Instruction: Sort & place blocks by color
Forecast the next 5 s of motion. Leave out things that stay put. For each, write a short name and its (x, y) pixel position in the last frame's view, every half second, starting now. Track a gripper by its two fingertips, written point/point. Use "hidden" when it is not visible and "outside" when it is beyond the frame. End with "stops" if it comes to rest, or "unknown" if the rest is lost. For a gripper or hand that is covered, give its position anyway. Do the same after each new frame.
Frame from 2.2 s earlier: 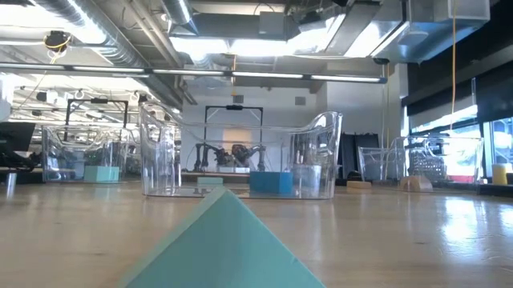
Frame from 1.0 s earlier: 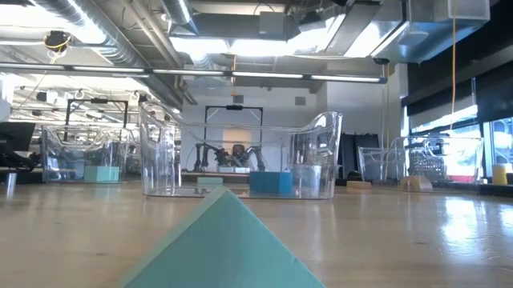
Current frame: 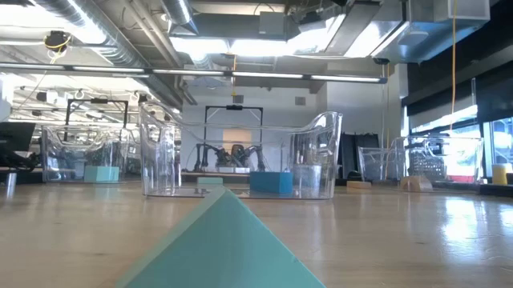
blue arch block: hidden hidden hidden hidden hidden hidden (163, 51) (211, 96) (207, 137) (204, 160) (201, 182)
robot's left gripper: outside outside outside outside outside (54, 78)/(35, 66) (184, 73)/(180, 70) (223, 110)/(221, 105) (211, 155)/(207, 150) (209, 164)/(206, 162) (211, 165)/(207, 163)
robot's right gripper: outside outside outside outside outside (316, 28)/(318, 40) (344, 31)/(350, 36) (352, 37)/(360, 42) stops

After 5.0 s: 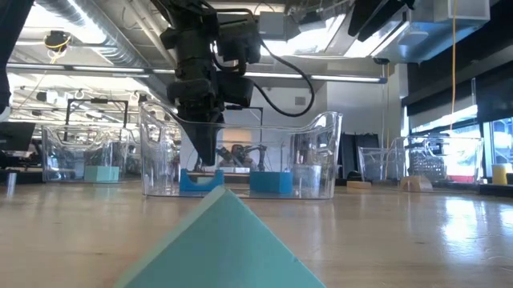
mint green triangular block: (222, 254) (222, 254) (222, 254) (222, 254) (222, 254) (222, 254) (222, 254) (223, 254) (232, 254) (241, 253) (229, 243)
robot's left gripper: (211, 165)/(207, 163) (221, 135)/(219, 131) (208, 94)/(204, 86) (177, 40)/(171, 23) outside outside outside outside outside stops
robot's right gripper: (351, 36)/(359, 41) (330, 22)/(341, 32) (340, 14)/(345, 29) outside/(357, 11) outside outside outside (215, 48)/(207, 119) (219, 200)/(207, 202) (254, 235)/(233, 226) (235, 283)/(227, 262)

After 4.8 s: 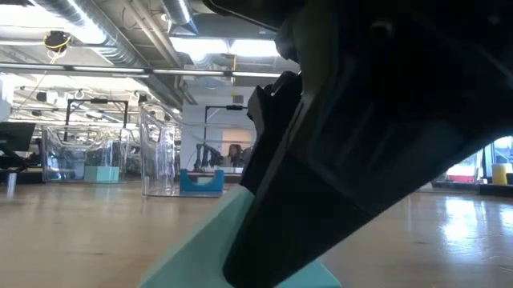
mint green triangular block: (240, 251) (213, 230) (225, 94) hidden hidden hidden hidden hidden hidden hidden hidden
robot's right gripper: outside/(228, 259) (210, 237)/(211, 222) (223, 103)/(225, 97) (231, 14)/(233, 16) outside outside outside outside outside stops

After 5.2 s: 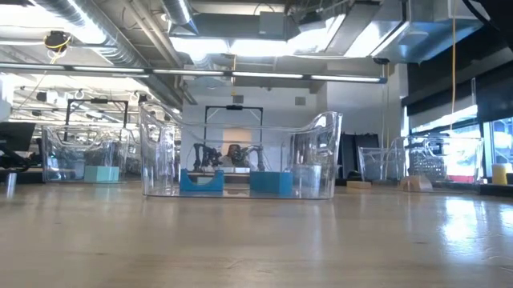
mint green triangular block: hidden hidden hidden hidden hidden (137, 25) (124, 78) (118, 139) (111, 157) (115, 168) (119, 174)
robot's left gripper: outside outside outside outside outside (134, 39)/(137, 40) (117, 85)/(123, 87) (115, 144)/(122, 145) (110, 155)/(119, 156) (115, 149)/(125, 151) (163, 106)/(170, 104)
robot's right gripper: outside outside outside outside outside (275, 18)/(279, 22) (275, 22)/(280, 22) (273, 21)/(280, 22) (270, 19)/(278, 22) (270, 21)/(278, 23) (275, 56)/(285, 60)

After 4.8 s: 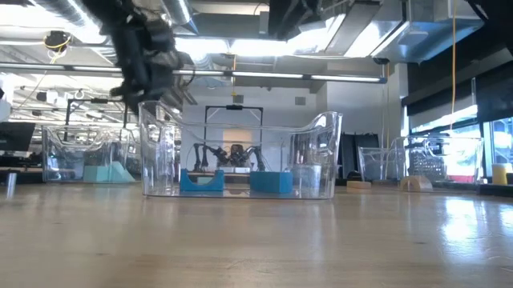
robot's left gripper: (147, 124)/(155, 123) (169, 97)/(175, 95) stops
robot's right gripper: (271, 37)/(279, 41) (295, 83)/(307, 86) (306, 125)/(316, 126) (303, 160)/(313, 161) (305, 175)/(314, 176) (304, 171)/(312, 171) (305, 170)/(314, 170) (310, 185)/(319, 185) (309, 192)/(319, 191) (310, 189)/(316, 188) (304, 149)/(308, 150)

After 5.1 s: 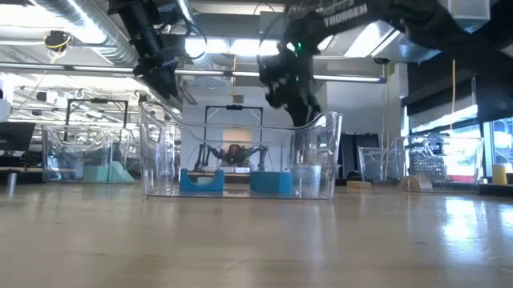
blue triangular block: (303, 136) (284, 94) (266, 138) (260, 186) stops
mint green flat block: (210, 182) (210, 182) (210, 182) (210, 182) (210, 182) (210, 182) (210, 182) (210, 182) (209, 182) (196, 138) (153, 100)
robot's left gripper: (170, 97)/(176, 95) (169, 97)/(174, 96) (167, 99)/(171, 97) (167, 98)/(171, 97) (178, 97)/(182, 95) (202, 137)/(201, 135) (205, 168)/(206, 168) (204, 179)/(204, 181) (196, 186)/(197, 186) (194, 141)/(196, 141) (148, 88)/(153, 88)
robot's right gripper: (300, 139)/(304, 140) (283, 94)/(282, 103) (265, 136)/(263, 143) (263, 137)/(259, 151) (253, 99)/(252, 114) (268, 44)/(267, 59) (283, 43)/(281, 55) (287, 50)/(286, 60) stops

